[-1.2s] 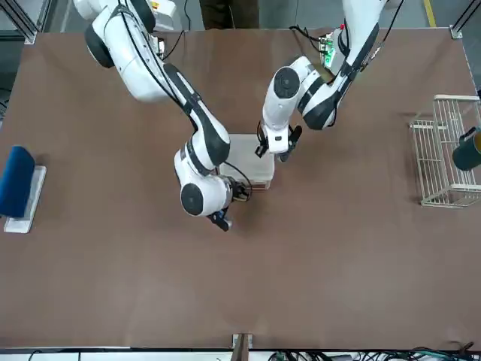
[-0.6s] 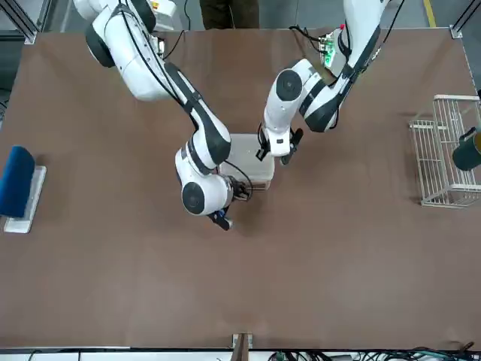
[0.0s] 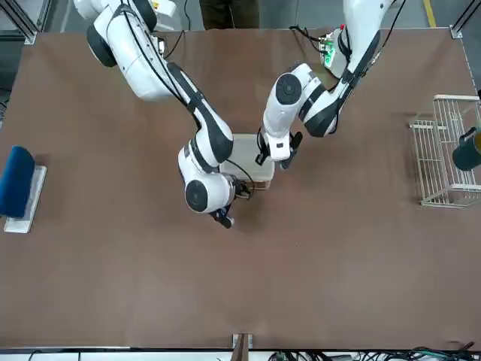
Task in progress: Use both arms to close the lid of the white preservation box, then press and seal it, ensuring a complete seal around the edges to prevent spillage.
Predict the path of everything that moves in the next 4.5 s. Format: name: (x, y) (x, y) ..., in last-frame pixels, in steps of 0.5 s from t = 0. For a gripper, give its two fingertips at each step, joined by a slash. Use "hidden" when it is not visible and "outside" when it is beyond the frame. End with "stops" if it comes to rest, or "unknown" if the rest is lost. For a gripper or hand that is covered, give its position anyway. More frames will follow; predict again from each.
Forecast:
left gripper: (250, 196)/(247, 186) (250, 196)/(247, 186) (246, 198)/(245, 187) (223, 210)/(225, 198) (161, 212)/(170, 199) (107, 192)/(111, 178) (66, 167)/(66, 155) (55, 153)/(56, 144) (57, 149)/(59, 140) (55, 147)/(56, 138)
right gripper: (256, 161)/(261, 165) (256, 164)/(261, 168) (263, 170)/(268, 174) (268, 168)/(272, 172) (303, 160)/(308, 165) (337, 158)/(343, 165) (366, 155)/(371, 163) (392, 142)/(396, 149) (398, 107)/(401, 115) (397, 108)/(400, 117)

